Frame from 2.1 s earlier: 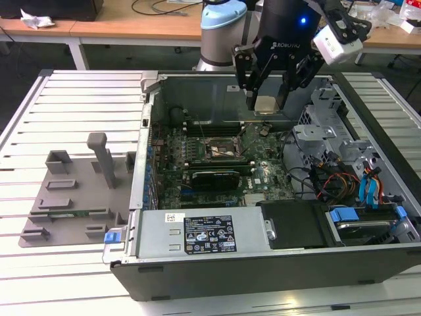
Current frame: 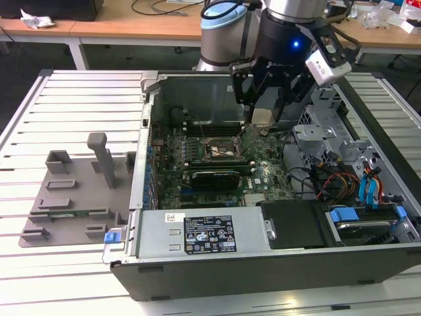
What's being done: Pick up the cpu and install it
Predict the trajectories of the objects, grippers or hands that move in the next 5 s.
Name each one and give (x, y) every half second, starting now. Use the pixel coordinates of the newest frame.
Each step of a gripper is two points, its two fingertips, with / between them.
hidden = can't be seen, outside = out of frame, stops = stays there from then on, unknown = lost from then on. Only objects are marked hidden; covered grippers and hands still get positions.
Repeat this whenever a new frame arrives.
silver CPU chip: (262, 117) (258, 119) (251, 119) (244, 118) (242, 119) (240, 122) (239, 125) (237, 127) (232, 127) stops
gripper: (273, 124)/(248, 124) (269, 127)/(246, 128) (258, 125)/(235, 126) (254, 124)/(231, 125) (250, 124)/(228, 125) (249, 127)/(227, 128) (248, 131)/(227, 131) (247, 133)/(225, 133) (241, 132)/(220, 133) stops

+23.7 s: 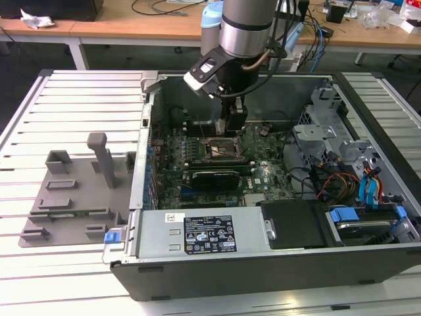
silver CPU chip: (226, 128) (226, 128) (226, 128) (226, 128) (225, 130) (225, 132) (225, 133) (225, 134) stops
gripper: (228, 140)/(225, 125) (227, 140)/(226, 125) (228, 140)/(225, 125) (228, 140)/(225, 125) (228, 142)/(224, 127) (228, 144)/(224, 129) (227, 146)/(224, 131) (227, 147)/(224, 132) stops

